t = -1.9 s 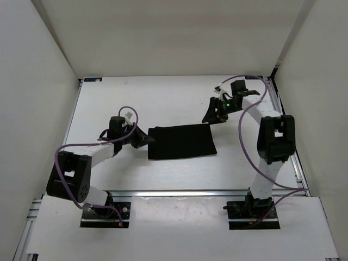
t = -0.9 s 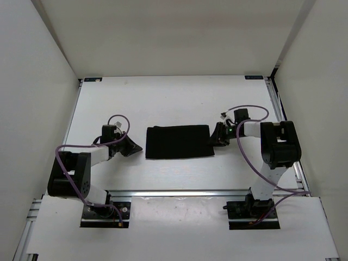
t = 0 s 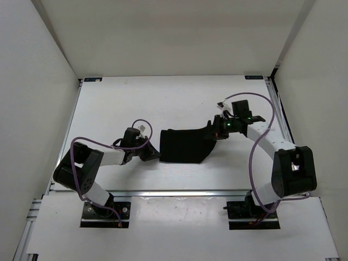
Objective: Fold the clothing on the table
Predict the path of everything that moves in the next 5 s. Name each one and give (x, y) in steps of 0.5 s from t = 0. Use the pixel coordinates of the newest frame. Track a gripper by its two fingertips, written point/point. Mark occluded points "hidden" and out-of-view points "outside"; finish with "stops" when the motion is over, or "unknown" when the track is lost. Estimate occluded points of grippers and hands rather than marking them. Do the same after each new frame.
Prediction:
black cloth: (186, 145) (178, 145) (173, 146) (168, 147) (167, 148) (167, 148) (166, 148) (164, 149) (161, 148) stops
robot's left gripper: (161, 155)/(161, 155) (159, 153)/(159, 153) (158, 153)/(158, 153) (156, 154)/(156, 154) (151, 152)/(151, 152) (163, 125)/(163, 125) (167, 142)/(167, 142) (163, 139)/(163, 139) (160, 139)/(160, 139) (154, 135)/(154, 135) (152, 143)/(152, 143)
robot's right gripper: (204, 138)/(204, 138) (172, 141)/(172, 141) (163, 139)/(163, 139) (158, 147)/(158, 147) (150, 143)/(155, 144) (179, 126)/(179, 126) (174, 138)/(174, 138) (168, 151)/(168, 151) (165, 169)/(165, 169) (174, 146)/(174, 146) (164, 136)/(164, 136)

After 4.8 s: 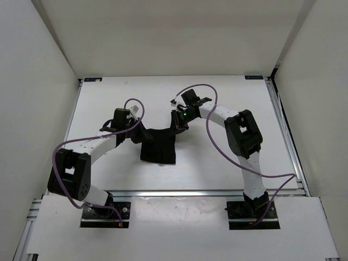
black cloth: (159, 146) (159, 147) (159, 147) (159, 147) (159, 147) (159, 147) (155, 149) (152, 150) (150, 151) stops
robot's left gripper: (153, 138)/(153, 138) (150, 150)/(150, 150) (146, 166)/(146, 166) (145, 159)/(148, 157) (150, 155)/(154, 153) (153, 157)/(153, 157) (145, 149)/(145, 149) (136, 160)/(136, 160) (132, 163)/(132, 163) (129, 145)/(131, 144) (136, 140)/(139, 139)
robot's right gripper: (168, 136)/(168, 136) (165, 137)/(165, 137) (167, 137)/(167, 137) (168, 130)/(168, 130) (172, 128)/(172, 128) (175, 130)/(175, 130) (172, 135)/(172, 135) (163, 139)/(164, 140) (157, 144)/(161, 144) (158, 143)/(162, 142) (160, 143)/(164, 142)

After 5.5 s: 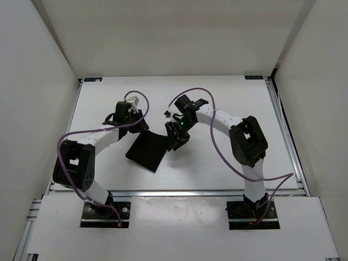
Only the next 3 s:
black cloth: (148, 150) (148, 150) (148, 150) (148, 148) (148, 144) stops
robot's left gripper: (145, 128)/(148, 127) (145, 128)/(150, 128) (141, 129)/(145, 129) (145, 132)/(147, 133) (146, 126)/(146, 126) (142, 123)/(143, 123) (120, 124)/(125, 122)
robot's right gripper: (168, 150)/(173, 150) (169, 148)/(174, 148) (169, 149)/(173, 149) (169, 148)/(174, 148) (169, 149)/(173, 149) (168, 150)/(173, 150) (171, 143)/(175, 143)

